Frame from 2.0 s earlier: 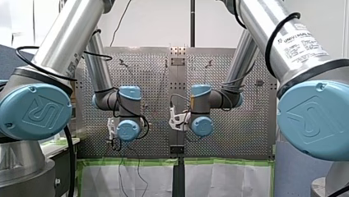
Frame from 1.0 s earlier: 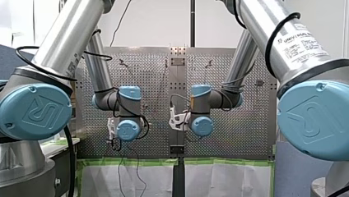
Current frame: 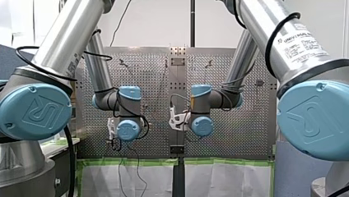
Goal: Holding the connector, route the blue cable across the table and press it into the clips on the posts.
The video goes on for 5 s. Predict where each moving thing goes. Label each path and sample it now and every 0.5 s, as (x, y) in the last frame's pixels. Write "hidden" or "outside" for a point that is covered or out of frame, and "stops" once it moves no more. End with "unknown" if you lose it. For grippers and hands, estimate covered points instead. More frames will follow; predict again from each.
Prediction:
thin blue cable: (136, 159) (136, 159) (136, 159) (136, 159) (135, 159) (135, 158) (135, 154) (134, 147) (129, 136) (124, 127) (123, 122)
robot's left gripper: (142, 119) (142, 119) (142, 119) (142, 119) (142, 119) (137, 120) (139, 118) (135, 107) (128, 94) (122, 78) (122, 71)
robot's right gripper: (186, 117) (186, 117) (186, 117) (187, 117) (187, 117) (189, 134) (189, 133) (177, 111) (165, 85) (161, 77) (158, 67)

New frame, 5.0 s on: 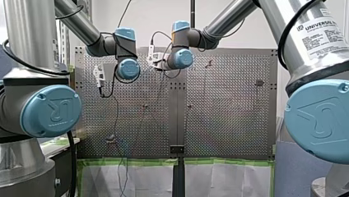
thin blue cable: (123, 122) (121, 117) (117, 114) stops
robot's left gripper: (122, 71) (117, 65) (112, 59) (111, 57) (108, 58) (107, 60) (107, 62) (110, 65) (110, 69) stops
robot's right gripper: (158, 67) (155, 55) (152, 57) (150, 56) (150, 55) (148, 56) (152, 54) (152, 56) (154, 54) (160, 55) (158, 49)

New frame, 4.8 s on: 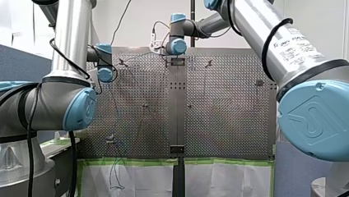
robot's left gripper: (109, 68) (106, 71) (106, 78) (110, 80) (111, 72) (117, 58) (124, 54) (126, 56) (128, 57) (131, 62) (131, 62)
robot's right gripper: (160, 51) (154, 50) (151, 57) (151, 58) (152, 61) (154, 63) (154, 64) stops

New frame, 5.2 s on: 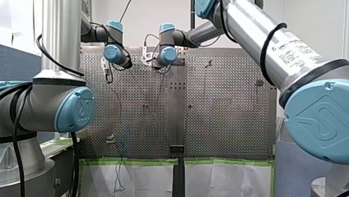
thin blue cable: (122, 116) (124, 121) (127, 126) (127, 131) (127, 133) (127, 136) (127, 138) (127, 138) (128, 138) stops
robot's left gripper: (130, 63) (128, 71) (128, 79) (128, 91) (130, 95) (132, 104) (133, 109) (133, 105) (133, 110) (134, 106) (134, 107)
robot's right gripper: (154, 66) (154, 67) (154, 80) (155, 92) (152, 96) (155, 101) (158, 105) (160, 103) (159, 103) (162, 103) (166, 108)

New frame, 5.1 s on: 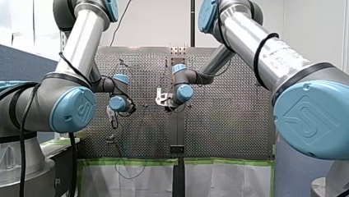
thin blue cable: (129, 135) (130, 133) (130, 131) (130, 129) (130, 126) (130, 123) (129, 119) (129, 118) (130, 119) (130, 119) (130, 116)
robot's left gripper: (134, 107) (134, 109) (133, 112) (137, 106) (140, 108) (152, 100) (156, 102) (158, 103) (159, 109) (158, 109) (156, 107)
robot's right gripper: (167, 108) (170, 107) (171, 106) (171, 106) (172, 107) (173, 105) (176, 105) (175, 105) (175, 105) (174, 105) (174, 102)

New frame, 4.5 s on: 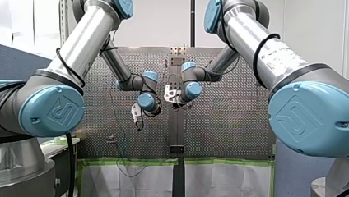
thin blue cable: (130, 119) (130, 116) (131, 113) (132, 108) (134, 104) (134, 103) (135, 102) (136, 101) (137, 100) (137, 98) (138, 97)
robot's left gripper: (158, 109) (156, 107) (158, 94) (157, 77) (155, 61) (157, 62) (155, 66) (155, 66) (155, 68) (160, 67) (160, 58)
robot's right gripper: (174, 105) (174, 102) (175, 86) (178, 68) (178, 59) (180, 60) (183, 60) (187, 63) (188, 63) (191, 62) (192, 61)

